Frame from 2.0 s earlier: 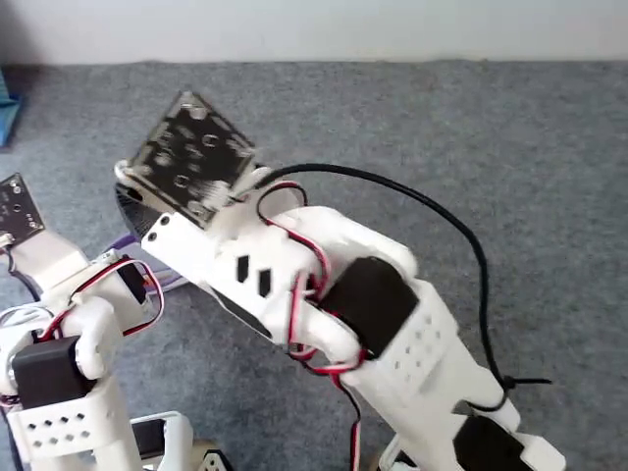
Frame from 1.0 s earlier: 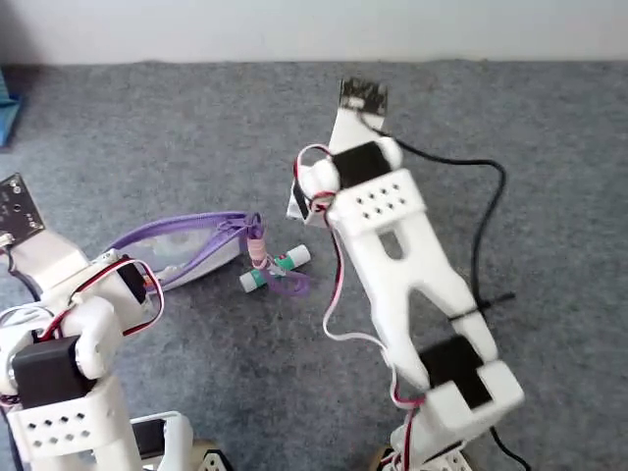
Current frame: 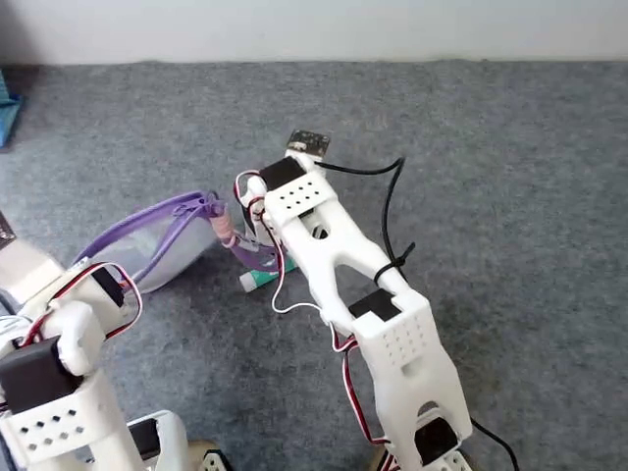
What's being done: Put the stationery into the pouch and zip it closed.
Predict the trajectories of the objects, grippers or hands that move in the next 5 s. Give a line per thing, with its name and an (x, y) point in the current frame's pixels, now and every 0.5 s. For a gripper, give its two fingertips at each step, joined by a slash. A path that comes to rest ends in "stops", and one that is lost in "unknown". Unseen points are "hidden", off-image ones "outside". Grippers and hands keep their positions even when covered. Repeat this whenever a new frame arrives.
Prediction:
purple mesh zipper pouch: (149, 249) (159, 251) (169, 253) (168, 252) stops
green and white glue stick: (275, 269) (302, 255) (330, 240) (273, 221) (216, 202) (182, 190) hidden hidden hidden hidden hidden
pen with orange cap: (128, 283) (138, 280) (149, 277) (149, 276) (149, 274) (149, 274) (149, 274) (149, 274) (149, 274) (149, 274) hidden
left gripper: (89, 272)/(95, 270) (101, 268)/(107, 266) (113, 264)/(119, 262) (112, 263)/(118, 260) (111, 262)/(118, 259) (111, 261)/(118, 258) (111, 261)/(118, 258) (111, 261)/(118, 258) (111, 261)/(118, 258) (111, 261)/(118, 258) (111, 261)/(125, 253)
right gripper: (281, 253)/(303, 260) (305, 236)/(325, 242) (329, 219)/(346, 225) (261, 206)/(284, 196) (193, 194)/(222, 168) (158, 192)/(191, 154) (173, 206)/(206, 161) (189, 220)/(222, 173) (211, 234)/(240, 203) (234, 247)/(259, 232) (245, 246)/(267, 235)

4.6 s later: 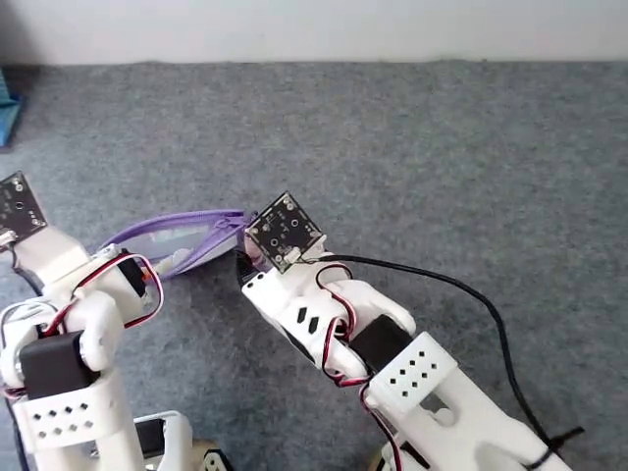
purple mesh zipper pouch: (167, 249) (172, 248) (178, 247) (184, 245) (199, 268) (211, 253) (223, 238) (235, 223) (293, 246) (326, 264) (341, 251)
green and white glue stick: hidden hidden hidden hidden hidden hidden hidden hidden hidden (297, 261) (316, 249)
pen with orange cap: (149, 274) hidden hidden hidden (182, 296) (186, 270) (190, 244) (194, 218) (302, 267) (309, 270) (349, 246)
pale yellow pen: hidden hidden hidden (184, 255) (195, 263) (205, 251) (216, 239) (226, 228) (308, 256) (310, 255) (333, 239)
cream pen: (165, 264) (166, 264) (167, 263) (169, 263) (188, 282) (196, 263) (204, 244) (212, 226) (298, 260) (304, 267) (334, 248)
left gripper: (111, 261)/(118, 258) (111, 261)/(126, 251) (110, 261)/(135, 244) (110, 261)/(143, 237) (104, 267)/(216, 211) (104, 256)/(204, 216) (105, 246)/(192, 220) (105, 235)/(180, 225) (187, 207)/(263, 215) (237, 205)/(306, 213) (230, 223)/(302, 238)
right gripper: (238, 249)/(263, 238) (247, 246)/(268, 235) (255, 242)/(273, 231) (263, 238)/(279, 227) (259, 227)/(279, 209) (278, 242)/(298, 226) (298, 257)/(317, 242) (317, 272)/(336, 259) (348, 331)/(371, 317) (333, 342)/(354, 329) (347, 278)/(371, 265)

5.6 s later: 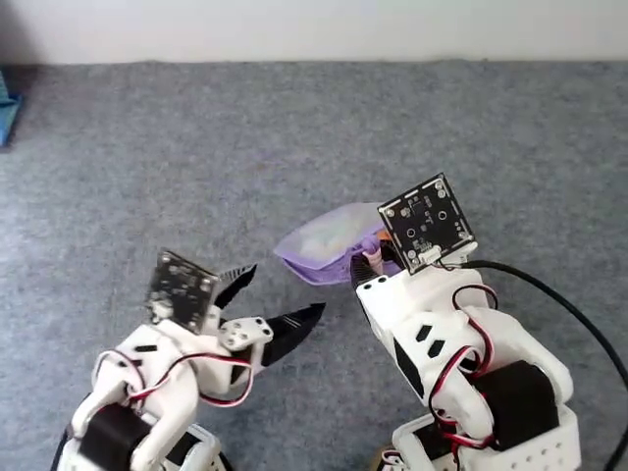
purple mesh zipper pouch: (343, 244) (346, 246) (345, 241) (349, 234) (355, 227) (363, 220) (415, 235) (403, 258) (314, 266) (293, 268) (293, 268)
green and white glue stick: (317, 245) (321, 246) (321, 242) (322, 241) (324, 240) (328, 238) (365, 256) (354, 266) (268, 265) (251, 265) (253, 265)
pen with orange cap: (357, 236) (358, 239) (356, 236) hidden hidden hidden (398, 225) (385, 236) (302, 239) (284, 243) (286, 244)
pale yellow pen: (336, 233) (339, 235) (338, 233) hidden hidden hidden (386, 235) (369, 243) (286, 244) (268, 244) (269, 244)
cream pen: (338, 241) (341, 243) (340, 240) hidden hidden hidden (396, 256) (378, 265) (292, 266) (274, 267) (275, 268)
left gripper: (257, 264)/(326, 303) (286, 241)/(348, 289) (320, 250)/(351, 275) (328, 251)/(349, 268) (329, 251)/(346, 264) (330, 249)/(341, 259) (326, 253)/(331, 257) (262, 233)/(312, 252) (153, 236)/(217, 236) (133, 254)/(180, 248) (153, 277)/(174, 274)
right gripper: (358, 256)/(382, 245) (358, 261)/(382, 249) (358, 261)/(382, 249) (387, 241)/(409, 230) (424, 217)/(443, 206) (463, 184)/(480, 176) (499, 166)/(517, 163) (502, 202)/(521, 197) (413, 237)/(445, 229) (415, 266)/(438, 260) (432, 297)/(446, 293)

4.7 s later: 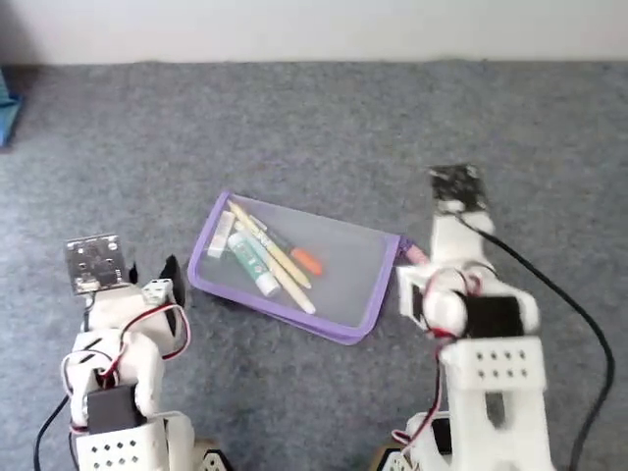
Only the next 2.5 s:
left gripper: (134, 262)/(173, 255) (165, 287)/(176, 287) (173, 293)/(181, 294) stops
right gripper: (427, 278)/(444, 273) (436, 310)/(447, 306) (422, 330)/(432, 329) (421, 333)/(430, 332) (419, 337)/(429, 336) (418, 340)/(428, 339)

